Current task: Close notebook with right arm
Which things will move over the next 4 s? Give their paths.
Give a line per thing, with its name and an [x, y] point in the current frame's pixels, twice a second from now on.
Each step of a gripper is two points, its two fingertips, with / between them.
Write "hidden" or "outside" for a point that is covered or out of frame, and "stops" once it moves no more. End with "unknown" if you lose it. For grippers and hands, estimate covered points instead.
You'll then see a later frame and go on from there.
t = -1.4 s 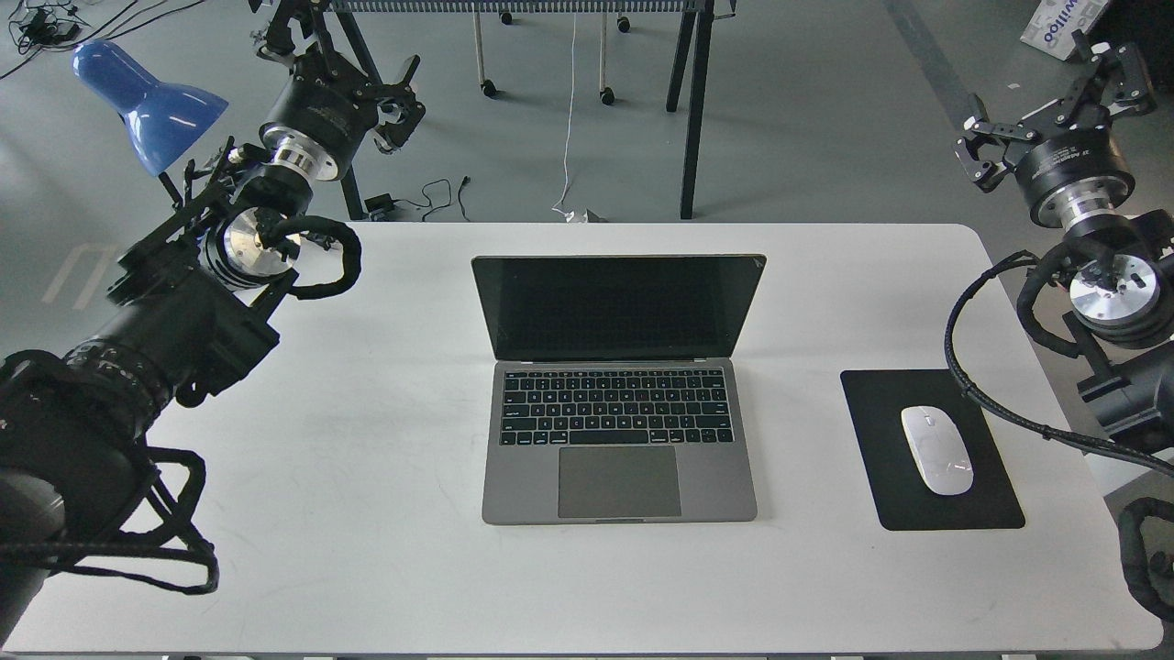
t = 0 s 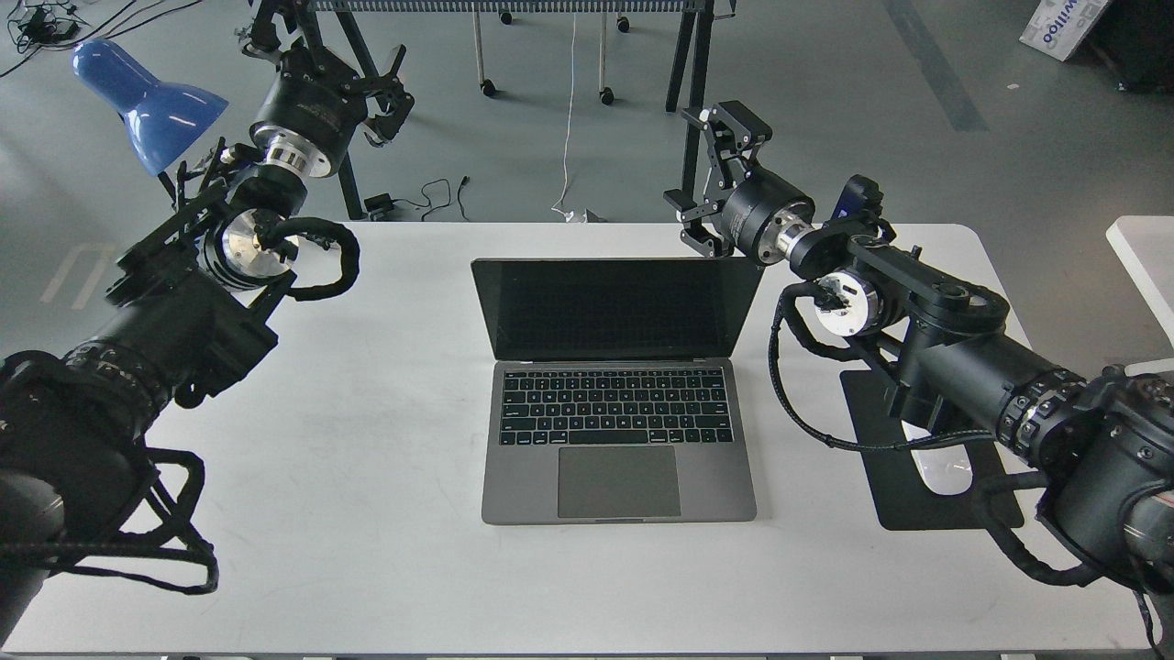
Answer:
grey laptop: [618, 391] [618, 415] [618, 435] stops
robot's right gripper: [685, 114]/[667, 190] [691, 168]/[677, 245] [682, 223]/[672, 297] [652, 333]/[656, 401] [648, 404]/[663, 465] [657, 411]/[673, 472] [693, 311]/[699, 376] outside/[879, 76] outside/[907, 44]

